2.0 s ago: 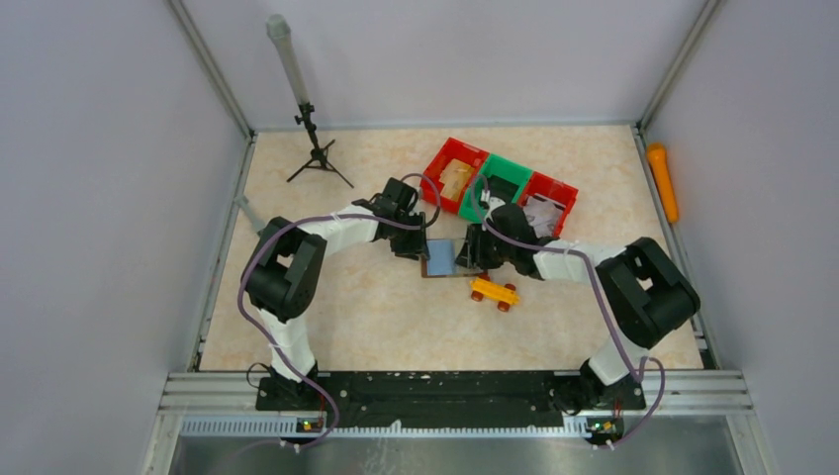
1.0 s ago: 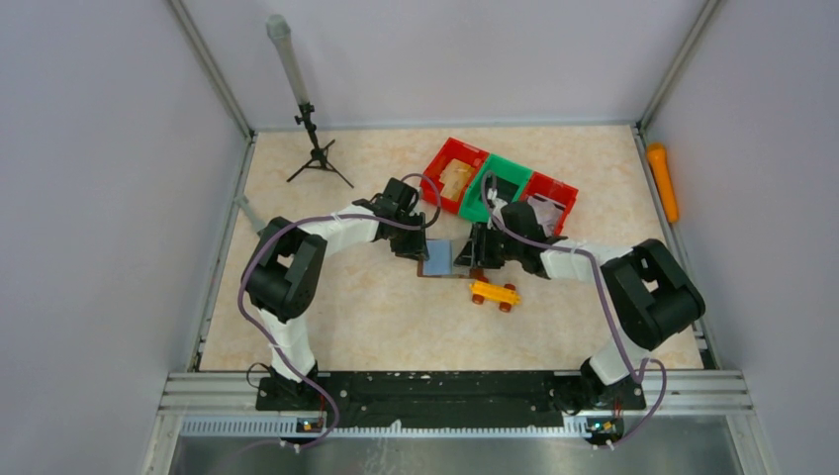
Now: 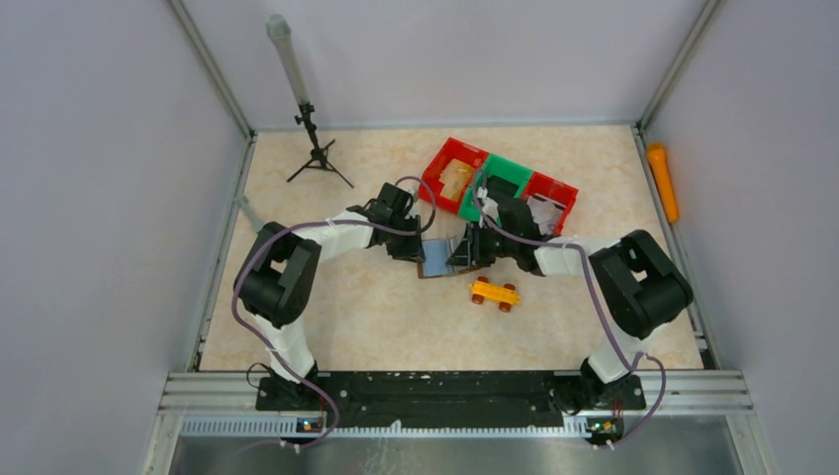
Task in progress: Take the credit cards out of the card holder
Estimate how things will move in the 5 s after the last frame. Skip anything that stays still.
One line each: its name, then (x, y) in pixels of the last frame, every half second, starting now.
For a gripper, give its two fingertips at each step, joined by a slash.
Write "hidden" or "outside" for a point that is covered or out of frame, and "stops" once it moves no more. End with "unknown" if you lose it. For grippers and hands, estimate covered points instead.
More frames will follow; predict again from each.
gold credit card: hidden hidden hidden (430, 257) (435, 257) (438, 256) (441, 251) (444, 247) (447, 248) (445, 261) (445, 270)
robot's left gripper: (417, 259)/(424, 258) (416, 260)/(423, 259) (407, 257)/(413, 257) (395, 257)/(411, 254) (415, 261)/(420, 259) (425, 258)/(425, 258) (429, 253)/(429, 253) (432, 247)/(432, 247) (436, 245)/(436, 245) stops
robot's right gripper: (447, 263)/(451, 263) (436, 266)/(446, 264) (439, 261)/(449, 258) (445, 264)/(455, 263) (442, 263)/(447, 263) (444, 263)/(451, 265) (452, 259)/(459, 262) (452, 254)/(457, 256) (456, 251)/(458, 252) stops

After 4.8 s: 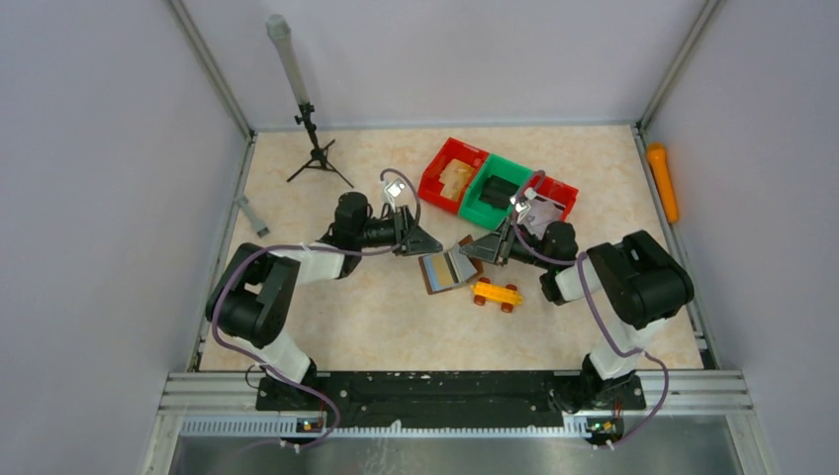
brown card holder: (451, 266) (452, 266) (452, 266) (452, 266) (450, 262) (448, 250) (446, 239) (445, 235) (442, 237) (445, 238) (450, 237)
gold credit card: (444, 270) (445, 270) (446, 270) (445, 270) (444, 266) (441, 253) (439, 240) (437, 237) (433, 238) (437, 239) (443, 238)
robot's left gripper: (439, 247)/(442, 246) (422, 255)/(429, 254) (420, 257)/(427, 256) (420, 257)/(427, 256) (415, 255)/(426, 254) (406, 244)/(423, 241) (419, 239)/(427, 238) (425, 240)/(425, 240) (421, 243)/(421, 243) (426, 241)/(426, 241) (433, 241)/(433, 241)
robot's right gripper: (461, 247)/(461, 248) (461, 247)/(472, 250) (475, 253)/(500, 251) (459, 268)/(478, 265) (466, 258)/(466, 258) (467, 237)/(467, 237) (463, 233)/(463, 233) (467, 232)/(476, 233) (461, 235)/(469, 232) (445, 246)/(453, 243) (448, 243)/(457, 240)

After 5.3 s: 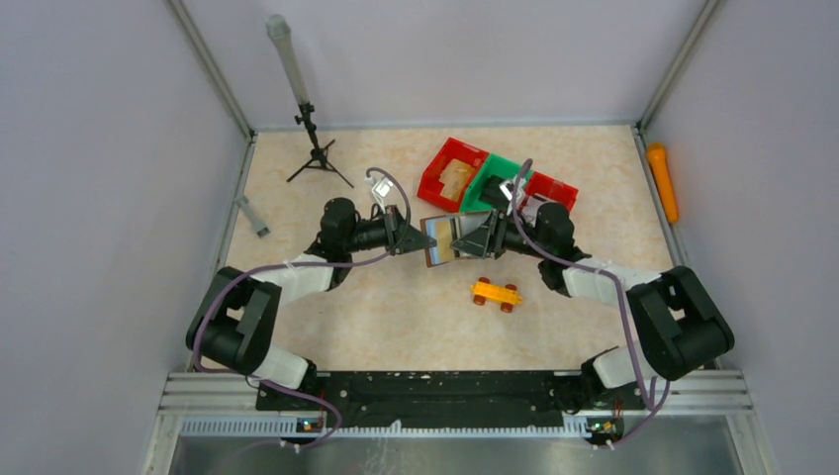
brown card holder: (455, 239) (459, 238) (461, 237) (466, 240) (466, 240) (452, 232) (417, 230) (387, 231) stops
gold credit card: (447, 239) (450, 239) (454, 239) (460, 240) (461, 241) (468, 240) (471, 213) (467, 180) (456, 178) stops
robot's left gripper: (436, 242)/(436, 242) (438, 240)/(438, 240) (438, 241)/(438, 241) (444, 245)/(444, 245) (445, 247)/(445, 247) (430, 237)/(430, 237) (399, 233)/(399, 233) (375, 241)/(375, 241) stops
robot's right gripper: (452, 243)/(458, 240) (461, 240)/(461, 240) (468, 238)/(468, 238) (466, 238)/(469, 235) (469, 237)/(469, 237) (477, 235)/(477, 235) (487, 215)/(487, 215) (468, 169)/(468, 169) (456, 169)/(456, 169) stops

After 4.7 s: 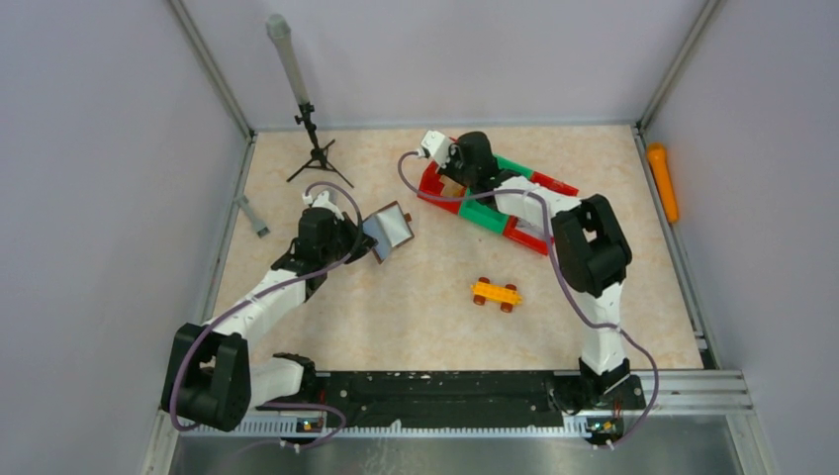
brown card holder: (387, 231) (388, 231) (398, 235) (410, 239) (404, 246) (395, 251) (390, 251) (398, 251) stops
robot's left gripper: (375, 241)/(375, 241) (375, 241)/(375, 241) (377, 242)/(377, 242) (397, 243)/(397, 243) (378, 247)/(392, 241) (385, 244)/(396, 240) (371, 255)/(374, 255) (381, 255)/(383, 254) (389, 259)/(391, 259) (365, 247)/(366, 247) (356, 240)/(358, 240)
robot's right gripper: (455, 164)/(455, 164) (457, 169)/(460, 163) (447, 183)/(454, 169) (456, 214)/(467, 201) (448, 241)/(464, 229) (451, 251)/(465, 242) (423, 248)/(435, 239) (407, 255)/(417, 245) (407, 254)/(410, 251) (400, 249)/(400, 249) (402, 242)/(403, 242)

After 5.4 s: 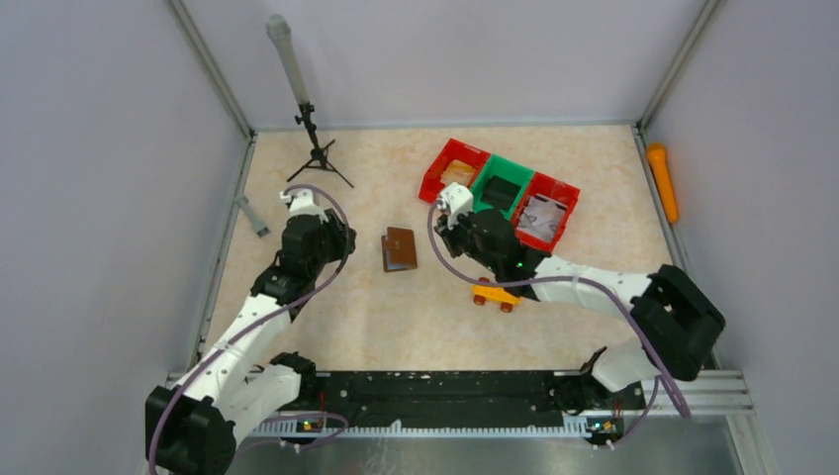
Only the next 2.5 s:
robot's left gripper: (343, 235)/(354, 232) (322, 235)/(354, 228) (284, 244)/(319, 231) (271, 244)/(305, 229) (282, 234)/(313, 226) (286, 230)/(321, 223)
robot's right gripper: (436, 226)/(437, 224) (510, 234)/(546, 227) (573, 225)/(610, 237) (578, 226)/(615, 238) (573, 225)/(609, 234) (573, 223)/(610, 232)

